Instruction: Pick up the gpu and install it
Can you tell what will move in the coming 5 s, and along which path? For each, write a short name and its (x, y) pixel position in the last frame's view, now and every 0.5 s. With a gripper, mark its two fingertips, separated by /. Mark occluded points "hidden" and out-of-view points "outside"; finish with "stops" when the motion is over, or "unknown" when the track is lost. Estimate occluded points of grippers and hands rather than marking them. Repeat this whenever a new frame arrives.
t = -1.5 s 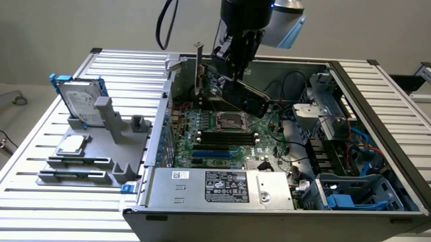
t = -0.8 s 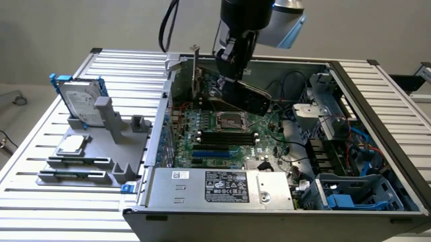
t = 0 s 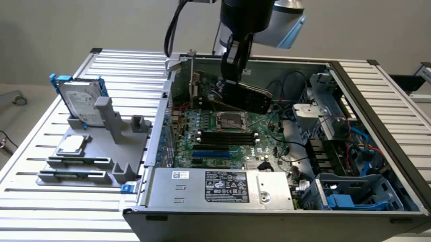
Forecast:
graphics card with black cooler: (230, 94) (230, 95) (230, 96) (230, 97) (229, 98) (225, 101) (218, 104) (217, 110) (216, 117) (215, 121) (215, 124)
gripper: (233, 85)/(231, 90) (232, 87)/(231, 92) (232, 88)/(231, 94) (232, 90)/(232, 95) (231, 91)/(232, 96) (226, 93)/(227, 98) (219, 97)/(220, 103) (218, 104)/(219, 110) (217, 110)/(218, 116) (217, 113)/(218, 119) (216, 116)/(217, 122)

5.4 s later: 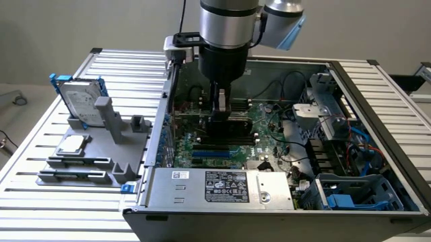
graphics card with black cooler: (213, 127) (213, 131) (213, 134) (212, 136) (212, 137) (212, 138) (211, 139) (210, 139) stops
gripper: (215, 119)/(215, 125) (214, 124)/(215, 130) (214, 127)/(215, 133) (214, 130)/(214, 136) (214, 131)/(214, 137) (214, 132)/(214, 138) (212, 133)/(212, 138) stops

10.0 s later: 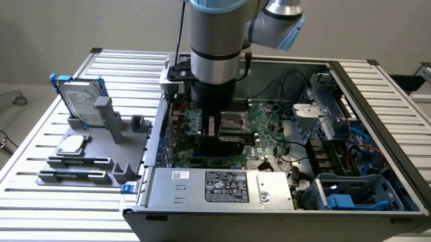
gripper: (209, 136)/(209, 145) (209, 132)/(210, 143) (209, 127)/(210, 138) (210, 127)/(210, 136) (210, 131)/(210, 132) stops

